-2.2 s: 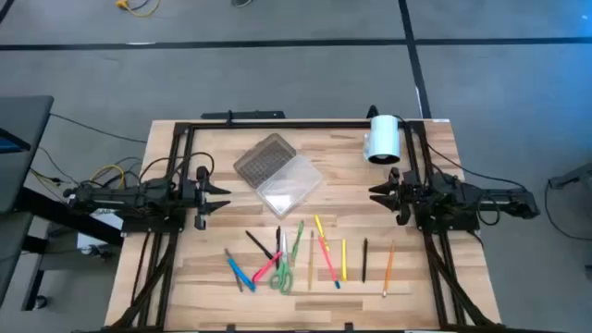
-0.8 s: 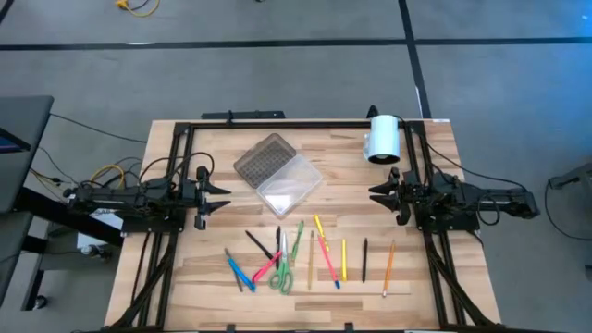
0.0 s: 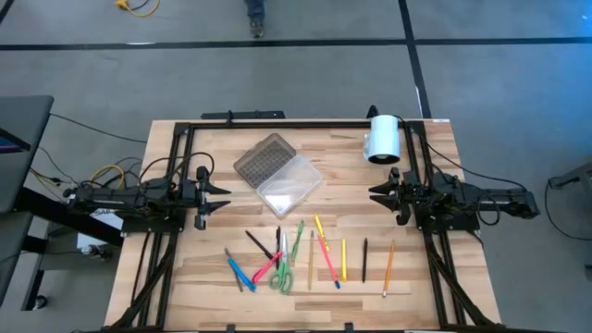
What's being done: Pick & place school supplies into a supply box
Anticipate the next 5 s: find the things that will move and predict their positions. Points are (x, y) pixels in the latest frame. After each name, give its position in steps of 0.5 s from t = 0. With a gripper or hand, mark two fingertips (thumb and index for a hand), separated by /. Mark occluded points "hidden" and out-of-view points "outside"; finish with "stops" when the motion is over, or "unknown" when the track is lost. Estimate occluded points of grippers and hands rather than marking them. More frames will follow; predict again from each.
robot's left gripper: (231, 193)/(231, 201) (231, 193)/(231, 201) (231, 193)/(231, 201) (231, 193)/(231, 201) (231, 193)/(231, 201) (230, 192)/(230, 200) (230, 188)/(230, 196) (230, 202)/(228, 210) (231, 201)/(230, 209) (244, 239)/(242, 244) (253, 263)/(252, 267)
robot's right gripper: (369, 197)/(369, 191) (369, 197)/(369, 191) (369, 197)/(369, 191) (369, 197)/(369, 191) (369, 197)/(369, 191) (369, 196)/(369, 190) (369, 194)/(369, 187) (379, 188)/(378, 180) (373, 189)/(373, 180) (362, 205)/(360, 196) (361, 224)/(358, 216)

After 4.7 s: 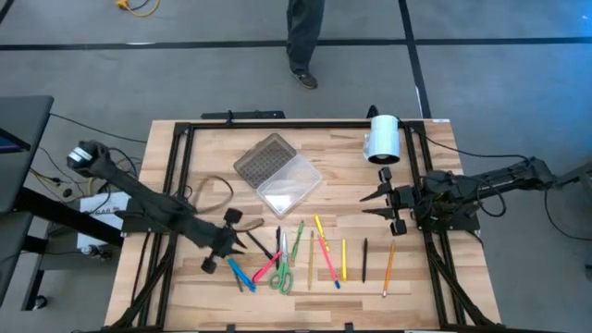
blue pen: (241, 275) (241, 275) (241, 275) (241, 275) (241, 275) (241, 274) (241, 272) (241, 270) (244, 264) (258, 235) (285, 191)
human hand: outside outside outside outside outside outside outside outside outside (467, 2)/(462, 5) (472, 28)/(463, 33)
robot's left gripper: (247, 248)/(246, 252) (251, 266)/(249, 271) (246, 272)/(245, 277) (246, 276)/(244, 280) (244, 273)/(242, 278) (244, 270)/(241, 278) (245, 266)/(242, 272) (243, 264)/(242, 267) (243, 259)/(242, 262) (259, 236)/(259, 240) (289, 184)/(290, 188)
robot's right gripper: (361, 212)/(359, 203) (361, 229)/(358, 221) (361, 230)/(357, 221) (357, 232)/(354, 224) (357, 232)/(354, 223) (357, 231)/(354, 223) (357, 232)/(354, 223) (357, 231)/(354, 223) (357, 232)/(354, 223) (357, 231)/(353, 223) (350, 226)/(348, 217)

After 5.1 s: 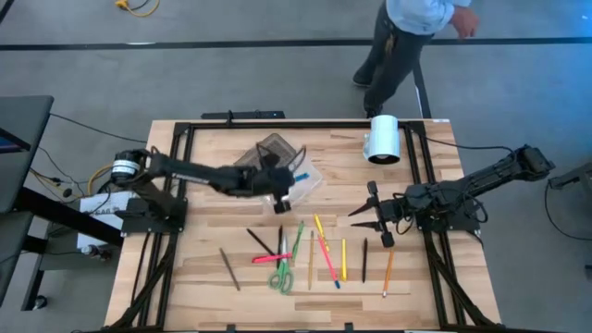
human hand: (474, 34)/(463, 40) (487, 47)/(474, 53) (521, 54)/(508, 59) (546, 81)/(532, 87) (537, 139)/(523, 143) (530, 187)/(516, 189) (526, 220)/(514, 218) (580, 277)/(570, 273) outside outside outside
robot's left gripper: (291, 179)/(292, 183) (291, 180)/(292, 185) (291, 179)/(291, 184) (261, 228)/(260, 235) (251, 242)/(251, 249) (253, 240)/(253, 246) (257, 245)/(256, 252) (258, 256)/(258, 262) (258, 262)/(257, 268) (257, 259)/(255, 265) (255, 251)/(254, 256)
robot's right gripper: (350, 225)/(348, 216) (350, 225)/(348, 217) (348, 216)/(347, 208) (343, 230)/(343, 221) (335, 234)/(337, 226) (341, 238)/(345, 231) (337, 227)/(341, 221) (334, 243)/(337, 237) (335, 255)/(337, 248) (326, 232)/(330, 227) (320, 229)/(324, 224)

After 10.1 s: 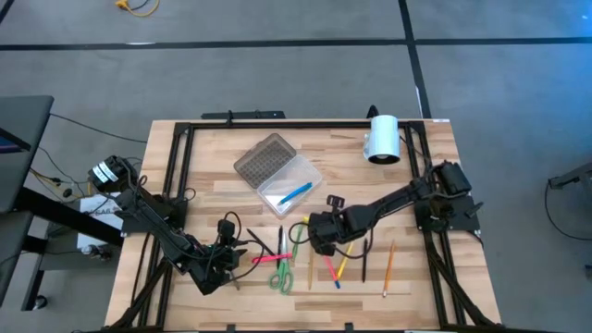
yellow pen: (320, 225) (301, 207) (295, 185) stops
robot's left gripper: (248, 244)/(247, 250) (248, 244)/(247, 250) (246, 241)/(246, 247) (247, 237)/(246, 243) (248, 236)/(248, 241) (259, 249)/(258, 255) (269, 257)/(267, 263) (270, 257)/(269, 263) (268, 254)/(268, 260) stops
robot's right gripper: (320, 223)/(320, 222) (301, 205)/(301, 204) (296, 179)/(296, 178) (292, 183)/(292, 179) (292, 202)/(291, 195) (310, 236)/(309, 229) (331, 242)/(334, 236) stops

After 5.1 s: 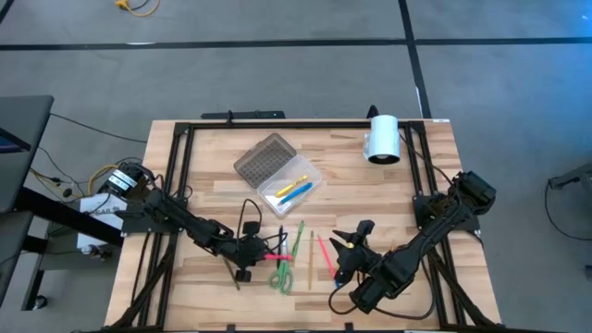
pink pen: (274, 257) (275, 256) (275, 255) (275, 255) (279, 232) (284, 204) (289, 176) stops
robot's left gripper: (267, 254)/(266, 258) (268, 253)/(267, 257) (268, 253)/(267, 257) (269, 253)/(269, 257) (278, 243)/(278, 246) (287, 194)/(288, 198) (282, 178)/(283, 181) (283, 176)/(286, 184) (274, 209)/(274, 219) (259, 237)/(260, 247) (252, 248)/(253, 259)
robot's right gripper: (331, 238)/(334, 231) (331, 237)/(334, 231) (331, 237)/(334, 231) (331, 237)/(334, 231) (331, 237)/(334, 231) (331, 237)/(334, 231) (332, 237)/(334, 231) (331, 236)/(334, 229) (335, 248)/(338, 242) (332, 265)/(336, 259) (331, 275)/(334, 269)

